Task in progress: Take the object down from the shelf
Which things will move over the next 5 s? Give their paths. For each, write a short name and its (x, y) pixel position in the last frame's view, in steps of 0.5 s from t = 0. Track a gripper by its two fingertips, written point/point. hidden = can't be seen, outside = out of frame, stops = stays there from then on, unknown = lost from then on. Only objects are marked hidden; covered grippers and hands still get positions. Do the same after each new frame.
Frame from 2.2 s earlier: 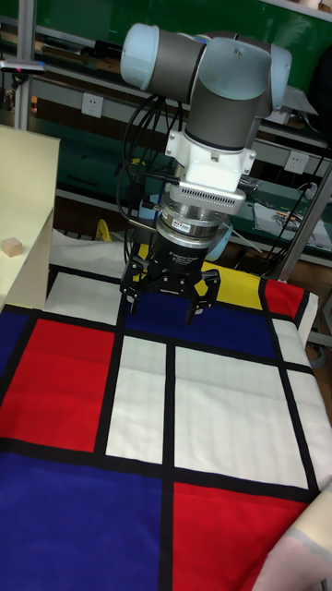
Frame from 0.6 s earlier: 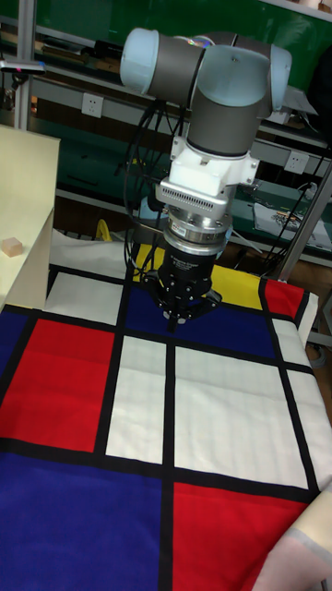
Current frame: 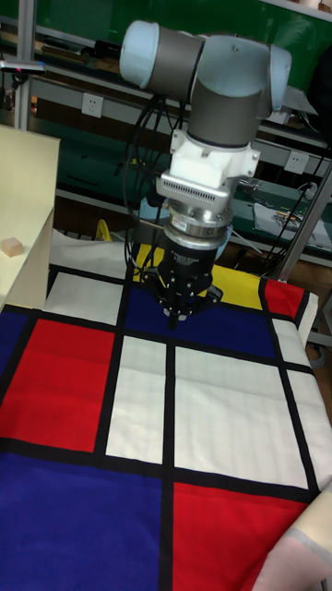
black two-finger gripper: (170, 328)/(173, 329) (169, 312)/(173, 313) (167, 299)/(171, 300) (168, 298)/(172, 299) (171, 297)/(175, 298) (174, 298)/(178, 299) (177, 300)/(181, 301) (169, 290)/(173, 291) (152, 270)/(156, 271) (135, 252)/(139, 253) (122, 241)/(127, 243)

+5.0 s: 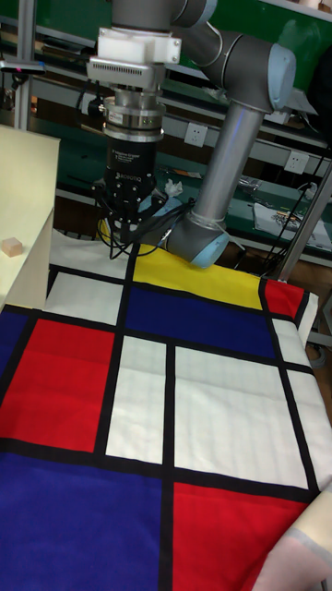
black two-finger gripper: (122, 241)/(127, 243) (112, 239)/(116, 240) (99, 236)/(104, 237) (82, 228)/(87, 230) (53, 214)/(58, 215) (30, 202)/(35, 204) (20, 197)/(25, 198) (18, 198)/(24, 199) (17, 200)/(23, 201) (17, 208)/(23, 209) (16, 215)/(22, 216)

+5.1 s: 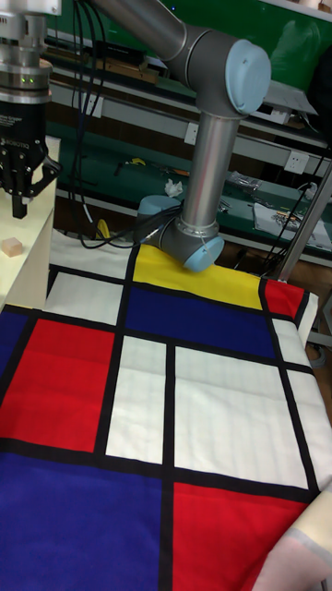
black two-finger gripper: (16, 217)/(22, 218) (13, 218)/(25, 221) (11, 220)/(29, 224) (12, 222)/(27, 225) (13, 224)/(26, 227) (13, 221)/(26, 224) (13, 216)/(26, 219) (12, 211)/(27, 214) (12, 212)/(24, 214) (12, 215)/(21, 216) (11, 217)/(17, 218)

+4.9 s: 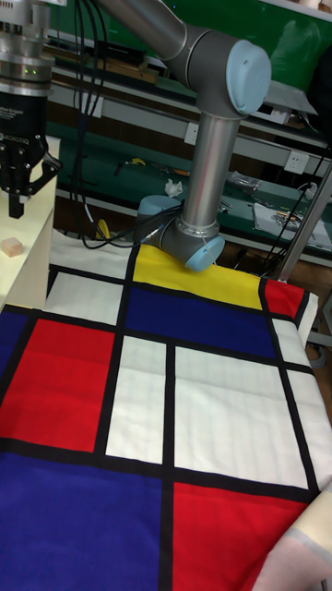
small wooden cube: (12, 247) (12, 247) (12, 247) (12, 247) (12, 247) (12, 247) (12, 247) (12, 247) (12, 247) (13, 244) (14, 238)
black two-finger gripper: (12, 217)/(18, 218) (7, 219)/(12, 221) (2, 222)/(8, 224) (3, 227)/(10, 228) (0, 235)/(13, 239) (0, 236)/(16, 241) (0, 237)/(20, 243) (0, 235)/(19, 241) (0, 236)/(26, 242) (1, 242)/(25, 247) (1, 251)/(15, 254)

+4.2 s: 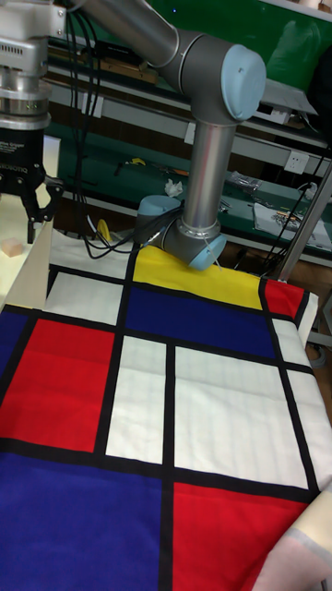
small wooden cube: (12, 247) (13, 241) (15, 236) (15, 233) (15, 233) (15, 233) (15, 233) (17, 233) (19, 232) stops
black two-finger gripper: (0, 237)/(30, 243) (1, 246)/(21, 250) (2, 255)/(11, 257) (1, 257)/(8, 259) (0, 255)/(9, 258) (0, 240)/(25, 246) (0, 237)/(29, 244) (3, 238)/(27, 243) (7, 240)/(24, 243) (8, 239)/(23, 242) (4, 237)/(24, 241)

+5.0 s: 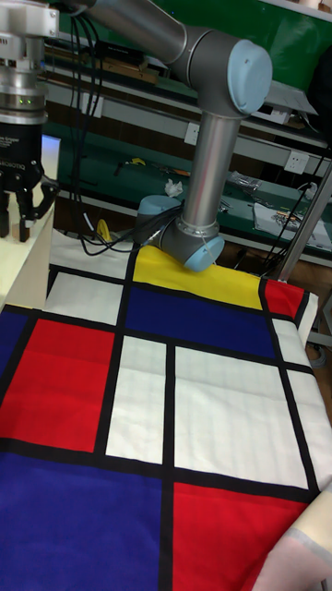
small wooden cube: (20, 232) (20, 232) (20, 232) (20, 232) (20, 232) (20, 232) (20, 232) (20, 232) (24, 233) (28, 234) (43, 235)
black two-finger gripper: (4, 237)/(24, 241) (2, 232)/(26, 238) (1, 228)/(28, 234) (1, 227)/(30, 233) (4, 229)/(31, 235) (6, 231)/(32, 237) (6, 231)/(33, 237) (6, 229)/(34, 236) (11, 232)/(34, 238) (17, 236)/(35, 240) (33, 237)/(50, 241)

